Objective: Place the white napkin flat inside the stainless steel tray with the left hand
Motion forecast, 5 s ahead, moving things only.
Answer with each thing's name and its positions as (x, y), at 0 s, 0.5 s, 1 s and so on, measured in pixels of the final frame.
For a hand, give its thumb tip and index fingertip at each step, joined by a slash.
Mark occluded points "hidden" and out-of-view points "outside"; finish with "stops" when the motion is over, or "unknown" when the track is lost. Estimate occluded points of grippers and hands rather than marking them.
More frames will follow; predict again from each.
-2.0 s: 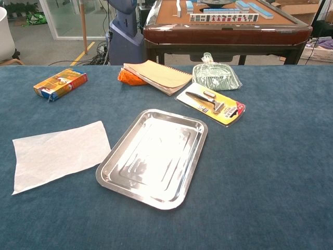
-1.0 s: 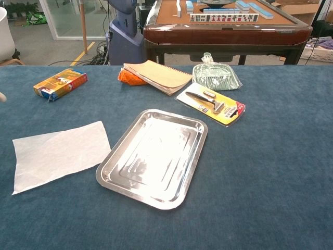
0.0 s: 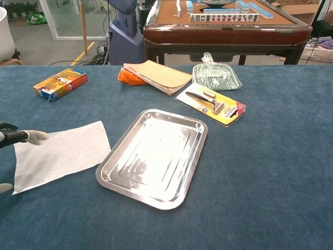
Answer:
white napkin: (59, 154) (59, 154) (59, 154) (60, 154) (61, 152) (65, 148) (73, 141) (75, 135) (83, 118) (103, 107) (134, 123)
left robot hand: (11, 186)/(47, 137) (20, 190)/(54, 143) (27, 192)/(59, 146) (29, 193)/(60, 147) (29, 190)/(57, 148) (30, 181)/(53, 149) (38, 161)/(50, 150) (48, 141)/(52, 137) (63, 107)/(66, 103) (87, 91)/(90, 86) (118, 111)/(121, 106)

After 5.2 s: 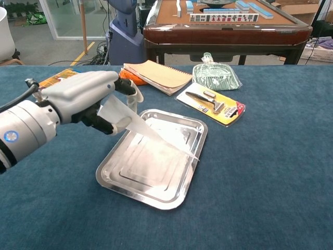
white napkin: (147, 130) (154, 141) (160, 143) (162, 148) (162, 152) (162, 152) (162, 152) (162, 152) (161, 151) (156, 150) (149, 153)
left robot hand: (130, 119)/(134, 114) (132, 145)/(141, 136) (140, 159)/(157, 141) (147, 164)/(168, 138) (140, 155)/(160, 129) (134, 132)/(151, 115) (155, 127)/(173, 118) (176, 135)/(191, 126) (180, 142)/(193, 132) (170, 141)/(182, 131) (154, 138)/(163, 128)

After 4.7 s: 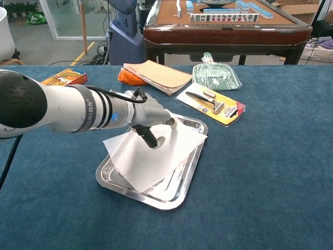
white napkin: (152, 149) (146, 155) (150, 156) (150, 156) (150, 156) (150, 156) (150, 156) (150, 155) (152, 156) stops
left robot hand: (164, 138)/(174, 129) (147, 137)/(156, 128) (148, 132)/(157, 122) (96, 123)/(111, 114) (85, 154)/(104, 142) (86, 161)/(106, 149) (88, 165)/(109, 153) (89, 170)/(110, 158) (92, 169)/(113, 157) (95, 170)/(116, 157) (91, 158)/(113, 145)

